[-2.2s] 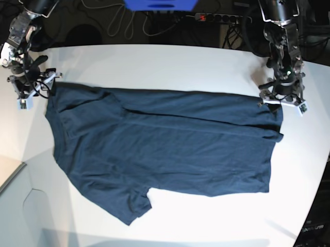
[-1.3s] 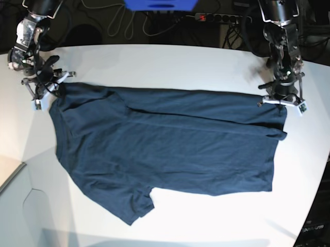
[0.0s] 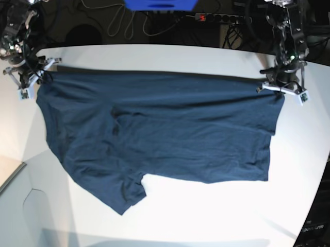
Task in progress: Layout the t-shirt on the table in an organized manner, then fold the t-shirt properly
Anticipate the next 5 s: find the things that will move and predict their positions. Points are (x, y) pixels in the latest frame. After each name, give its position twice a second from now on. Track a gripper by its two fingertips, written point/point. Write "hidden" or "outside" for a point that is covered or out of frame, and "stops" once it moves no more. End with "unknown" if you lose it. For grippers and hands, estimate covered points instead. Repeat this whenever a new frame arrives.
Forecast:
dark blue t-shirt: (154, 130) (157, 116) stops
robot's left gripper: (280, 93)/(279, 94) (286, 77)/(284, 78) (286, 82)/(285, 83) (300, 92)/(288, 100) (300, 129)/(287, 140) (299, 147)/(286, 158) (295, 147)/(281, 157) (290, 146)/(275, 155) (285, 145)/(271, 152) (279, 149)/(267, 154) (273, 155)/(272, 155)
robot's right gripper: (45, 82)/(43, 82) (51, 66)/(50, 67) (53, 64)/(46, 65) (39, 99)/(29, 99) (78, 166)/(64, 168) (80, 165)/(66, 164) (72, 160)/(58, 158) (79, 155)/(68, 154) (74, 154)/(73, 154) stops

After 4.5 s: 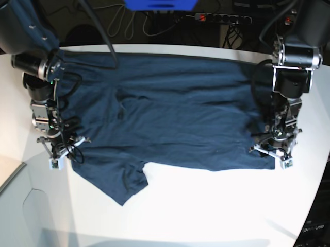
dark blue t-shirt: (155, 115) (157, 116) (157, 115) (156, 110) (154, 107) (155, 101) (153, 98) (150, 94) (148, 92) stops
robot's left gripper: (279, 149)/(267, 154) (273, 155)/(272, 155) (270, 164)/(269, 164) (279, 154)/(278, 154) (275, 149)/(274, 149) (285, 141)/(284, 141) (283, 120)/(282, 120) (283, 100)/(271, 108) (304, 123)/(292, 132) (295, 123)/(284, 132) (286, 127)/(274, 134)
robot's right gripper: (74, 153)/(73, 153) (74, 154)/(73, 154) (69, 154)/(68, 154) (61, 154)/(60, 154) (52, 140)/(51, 140) (58, 121)/(57, 121) (59, 99)/(58, 99) (63, 99)/(51, 99) (62, 111)/(48, 111) stops

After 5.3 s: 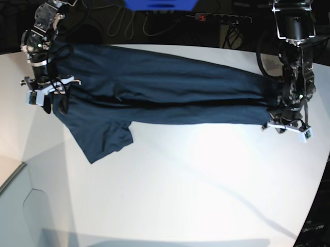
dark blue t-shirt: (148, 92) (150, 92) (151, 93) (151, 93) (151, 93) (151, 93) (153, 97) (158, 116) (157, 115) (156, 107) (155, 100)
robot's left gripper: (280, 129)/(280, 129) (282, 135)/(281, 136) (282, 139)/(281, 139) (282, 136)/(281, 136) (282, 137)/(281, 137) (282, 137)/(281, 137) (284, 151)/(284, 151) (287, 175)/(287, 176) (284, 173)/(283, 173) (281, 167)/(281, 167) (279, 147)/(279, 147)
robot's right gripper: (65, 113)/(51, 112) (59, 122)/(45, 122) (73, 148)/(59, 149) (81, 142)/(65, 144) (93, 141)/(78, 145) (89, 139)/(74, 143) (85, 144)/(84, 144) (74, 179)/(73, 179) (63, 180)/(62, 180) (63, 162)/(62, 162) (70, 114)/(69, 114)

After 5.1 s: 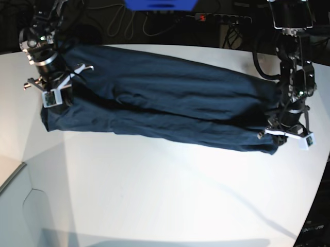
dark blue t-shirt: (155, 98) (154, 96) (155, 94) (155, 93) (155, 92) (154, 91) (154, 91) (154, 91) (153, 91) (147, 90) (134, 88)
robot's left gripper: (279, 143)/(278, 143) (276, 124)/(276, 124) (288, 122)/(288, 122) (288, 116)/(288, 116) (287, 107)/(287, 107) (287, 106)/(287, 107) (291, 97)/(280, 106) (290, 103)/(279, 113) (278, 101)/(264, 111) (266, 112)/(265, 113) (199, 108)/(197, 108)
robot's right gripper: (71, 104)/(70, 104) (69, 92)/(68, 92) (69, 92)/(68, 92) (67, 95)/(66, 95) (76, 77)/(74, 77) (77, 76)/(76, 77) (84, 74)/(72, 76) (86, 74)/(70, 77) (86, 74)/(70, 76) (86, 79)/(70, 82) (85, 85)/(70, 87)

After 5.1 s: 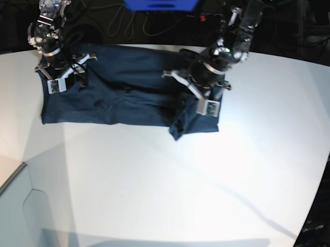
dark blue t-shirt: (131, 88) (124, 86) (123, 86) (123, 86) (123, 86) (118, 87) (112, 87) (112, 87) (112, 87) (112, 88) (110, 91)
robot's left gripper: (184, 104)/(182, 103) (148, 95)/(146, 94) (144, 95)/(131, 89) (162, 106)/(145, 98) (227, 120)/(211, 121) (235, 115)/(220, 117) (235, 114)/(220, 116) (239, 110)/(224, 112) stops
robot's right gripper: (85, 85)/(70, 87) (85, 84)/(70, 86) (85, 84)/(70, 87) (79, 94)/(63, 97) (66, 94)/(48, 95) (61, 90)/(45, 89) (49, 94)/(33, 94) (48, 87)/(31, 88) (53, 81)/(36, 83) (46, 87)/(29, 88) (47, 90)/(32, 90)

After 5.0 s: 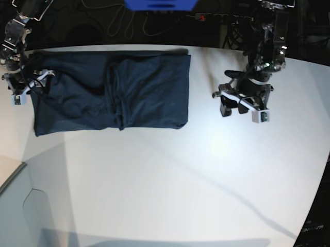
dark blue t-shirt: (110, 91) (110, 92) (114, 93) (115, 94) (115, 95) (116, 96) (117, 97) (120, 96) (126, 94) (144, 94) (155, 93)
robot's left gripper: (239, 112)/(225, 114) (239, 112)/(225, 114) (246, 112)/(232, 115) (246, 111)/(231, 114) (246, 111)/(231, 114) (246, 109)/(231, 111) (246, 109)/(231, 111) (244, 108)/(230, 110) (244, 107)/(230, 110) (245, 101)/(230, 104) (227, 93)/(222, 94)
robot's right gripper: (47, 90)/(32, 90) (48, 92)/(33, 92) (53, 97)/(52, 97) (52, 99)/(44, 101) (51, 108)/(35, 110) (55, 108)/(40, 109) (54, 110)/(52, 110) (48, 117)/(46, 117) (98, 109)/(96, 110) (154, 108)/(152, 109) (162, 110)/(161, 112)

